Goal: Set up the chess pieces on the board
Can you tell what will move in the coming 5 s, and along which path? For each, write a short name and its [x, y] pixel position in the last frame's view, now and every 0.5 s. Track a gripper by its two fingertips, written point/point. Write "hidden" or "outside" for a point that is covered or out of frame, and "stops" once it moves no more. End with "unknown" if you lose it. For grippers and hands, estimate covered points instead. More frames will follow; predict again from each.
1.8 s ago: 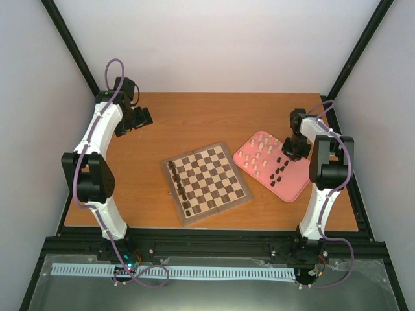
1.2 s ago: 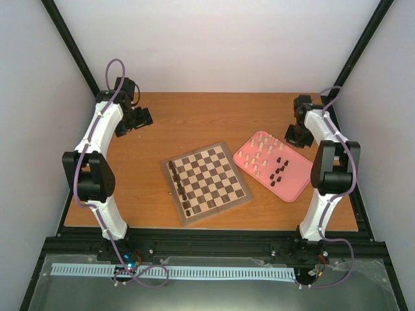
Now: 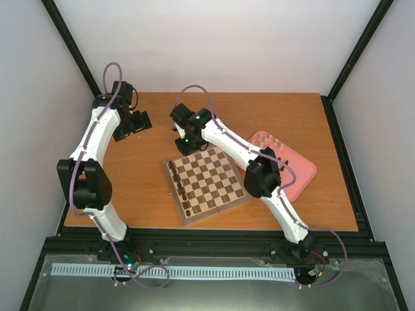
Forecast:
robot's right gripper: [185, 153]/[187, 152] [178, 162]/[180, 161] [178, 164]/[180, 163] [178, 166]/[180, 165] [178, 166]/[180, 164] [177, 166]/[181, 164] [178, 165]/[181, 163] [177, 163]/[180, 162] [175, 165]/[182, 161] [177, 161]/[183, 157] [189, 147]/[196, 143]

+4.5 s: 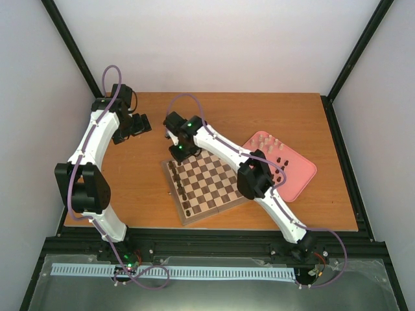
dark chess pawn: [286, 163] hidden [286, 163] [286, 163] [286, 163] [286, 163] [287, 163] hidden hidden [188, 165] [184, 168]
robot's right gripper: [176, 161]/[183, 157] [192, 146]/[200, 142] [282, 165]/[291, 167] [286, 165]/[293, 168] [285, 162]/[291, 164] [285, 162]/[289, 164] [287, 161]/[289, 162] [272, 141]/[274, 141] [202, 149]/[203, 148] [189, 160]/[190, 160] [182, 167]/[184, 167]

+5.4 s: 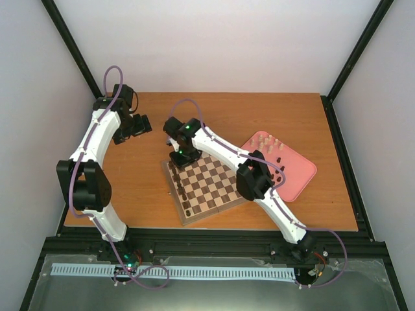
robot's right gripper: [180, 169]/[182, 168] [180, 170]/[181, 169] [179, 169]/[181, 168] [178, 170]/[182, 168] [178, 169]/[183, 167] [176, 163]/[183, 159] [221, 135]/[232, 133] [272, 161]/[283, 164] [275, 160]/[284, 162] [277, 160]/[281, 161] [279, 159]/[280, 159]

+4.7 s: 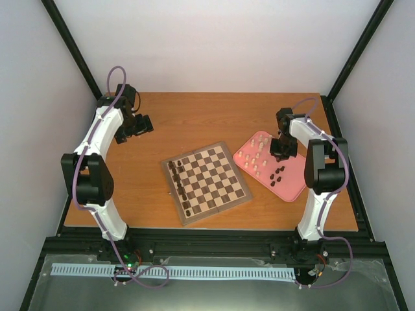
dark chess pawn: [279, 160] hidden hidden hidden hidden hidden [184, 175] stops
robot's right gripper: [278, 160]/[280, 160] [282, 151]/[284, 151] [215, 146]/[217, 146] [189, 169]/[191, 168] [183, 171]/[185, 171] [183, 174]/[185, 173] stops

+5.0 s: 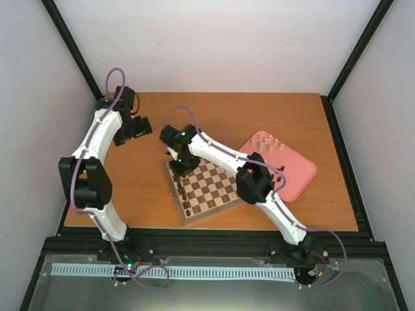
dark chess pawn: [282, 168] [282, 168] hidden [282, 168] [282, 168] [282, 168] [282, 168] hidden hidden [196, 174] [189, 181]
robot's right gripper: [182, 176]/[185, 174] [182, 175]/[187, 172] [191, 162]/[199, 157] [264, 158]/[277, 158] [280, 165]/[290, 169] [280, 166]/[288, 169] [281, 167]/[284, 168] [284, 154]/[286, 155] [219, 149]/[221, 149] [190, 173]/[192, 172] [188, 181]/[190, 181]

